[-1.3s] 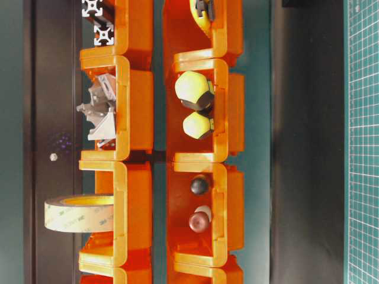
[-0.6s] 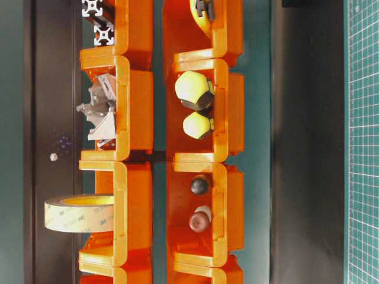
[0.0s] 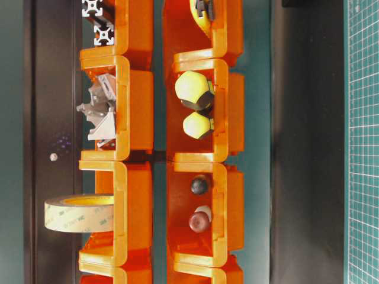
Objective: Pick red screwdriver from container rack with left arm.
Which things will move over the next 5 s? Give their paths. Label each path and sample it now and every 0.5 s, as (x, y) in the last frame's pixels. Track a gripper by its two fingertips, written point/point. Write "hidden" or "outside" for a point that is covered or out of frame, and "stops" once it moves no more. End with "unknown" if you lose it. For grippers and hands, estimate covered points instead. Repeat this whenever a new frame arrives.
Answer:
red and white screwdriver: (201, 218) (201, 218) (201, 218) (201, 218) (201, 218) (201, 218) (201, 218) (201, 218) (201, 217) (197, 214) (177, 216)
black gripper: outside outside (120, 246)/(124, 250) (162, 223)/(166, 227) (171, 210)/(176, 213) (171, 203)/(205, 208) (175, 206)/(229, 211) (177, 214)/(230, 219) (185, 217)/(224, 221) (186, 214)/(212, 217) (167, 213)/(189, 215)

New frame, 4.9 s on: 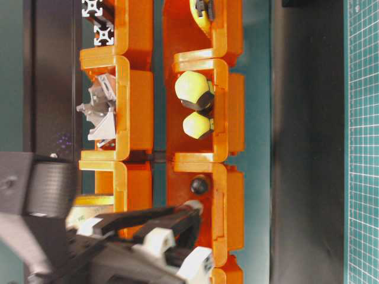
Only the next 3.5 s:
red and white screwdriver: (190, 210) (146, 228) (104, 245) (118, 245) (275, 198) (314, 171) (307, 163) (319, 151)
black gripper: (176, 210)/(200, 212) outside outside outside (228, 228)/(280, 253) (281, 186)/(313, 202) (275, 176)/(304, 190) (284, 166)/(315, 180)

